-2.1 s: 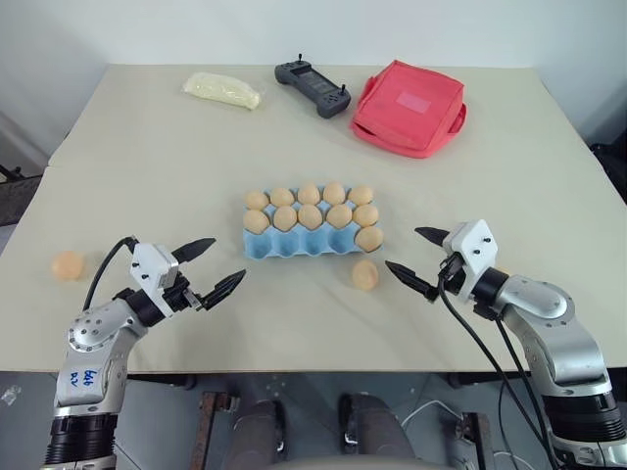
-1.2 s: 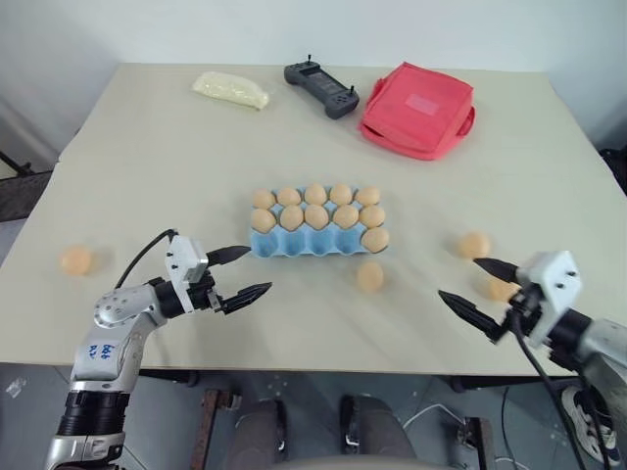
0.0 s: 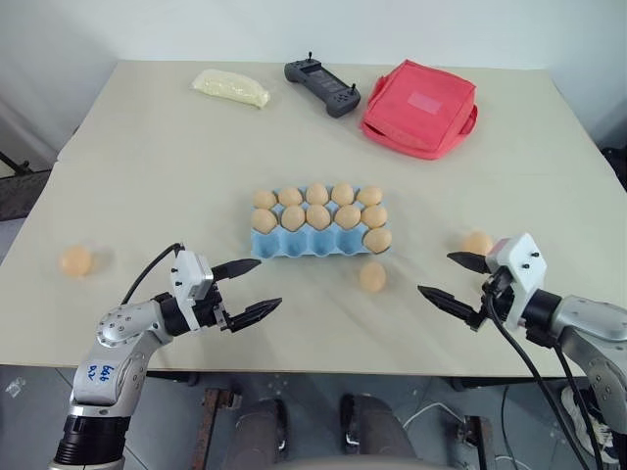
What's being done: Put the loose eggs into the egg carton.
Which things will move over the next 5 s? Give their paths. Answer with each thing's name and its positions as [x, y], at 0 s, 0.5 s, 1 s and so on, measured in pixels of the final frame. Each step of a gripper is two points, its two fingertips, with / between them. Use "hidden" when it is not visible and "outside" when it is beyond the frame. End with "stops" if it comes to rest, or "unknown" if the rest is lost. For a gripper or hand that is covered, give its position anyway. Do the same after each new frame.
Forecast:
brown egg: hidden [508, 288] [509, 287] [497, 266] [459, 213] [349, 222] [344, 236] [352, 239] [349, 237] stops
brown egg: [478, 246] [482, 248] [480, 246] [480, 246] [476, 246] hidden hidden [480, 248] [477, 245] [476, 244] [461, 231]
left gripper: [262, 261]/[282, 299] [264, 257]/[285, 295] [265, 254]/[286, 291] [261, 253]/[283, 290] [258, 250]/[279, 288] [247, 255]/[271, 289] [245, 256]/[269, 291] [251, 249]/[273, 286] [252, 250]/[274, 287] [249, 253]/[271, 290] [239, 253]/[262, 289]
right gripper: [447, 255]/[417, 286] [492, 257]/[457, 281] [531, 267]/[491, 279] [507, 255]/[471, 265] [466, 204]/[438, 219] [355, 212]/[332, 231] [340, 216]/[317, 246] [443, 216]/[412, 245] [490, 228]/[455, 249] [503, 233]/[467, 246] [466, 223]/[435, 234]

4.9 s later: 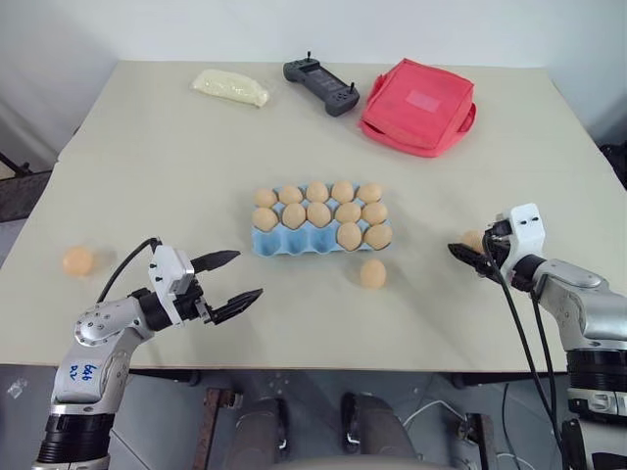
brown egg: [474, 244] [408, 182] [310, 217] [319, 234] [320, 236] [318, 234] [321, 235] [318, 234] [317, 234] [315, 234] hidden
brown egg: [372, 274] [367, 273] [370, 275] [371, 275] [370, 272] [368, 269] [359, 273] [352, 278] [345, 273] [311, 216] [274, 223]
left gripper: [241, 253]/[264, 289] [232, 256]/[257, 290] [215, 243]/[245, 275] [217, 239]/[247, 272] [224, 238]/[253, 271] [229, 238]/[256, 270] [225, 245]/[254, 276] [223, 245]/[253, 277] [223, 245]/[253, 277] [225, 242]/[255, 274] [204, 247]/[237, 277]
right gripper: [479, 235]/[448, 245] [413, 174]/[382, 189] [315, 207]/[290, 229] [316, 203]/[292, 234] [363, 223]/[342, 257] [417, 266]/[399, 302] [374, 261]/[356, 292] [358, 259]/[339, 290] [353, 260]/[335, 281] [319, 205]/[300, 229] [283, 210]/[265, 234]

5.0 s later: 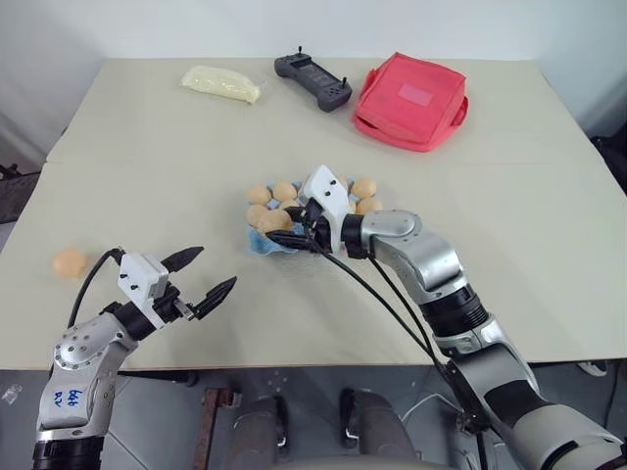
brown egg: [274, 223] [281, 231] [288, 238] [289, 237] [289, 237] [289, 237] [290, 237] [294, 237] [296, 234] stops
brown egg: [70, 263] [67, 265] [65, 266] [69, 265] [69, 265] [70, 264] [69, 261] [181, 201] [259, 211] [266, 232] [268, 236]
left gripper: [204, 247]/[237, 277] [168, 242]/[211, 267] [132, 237]/[184, 258] [45, 263]/[111, 259] [25, 247]/[88, 242] [37, 256]/[95, 251] [51, 259]/[85, 255] [170, 192]/[201, 198] [251, 200]/[278, 213] [253, 201]/[282, 220] [213, 198]/[245, 222]
right gripper: [283, 210]/[265, 234] [311, 215]/[302, 251] [339, 221]/[339, 268] [361, 228]/[367, 275] [347, 232]/[353, 280] [345, 231]/[349, 279] [346, 229]/[349, 275] [364, 224]/[361, 270] [386, 227]/[375, 273] [387, 226]/[374, 272] [402, 224]/[388, 265]

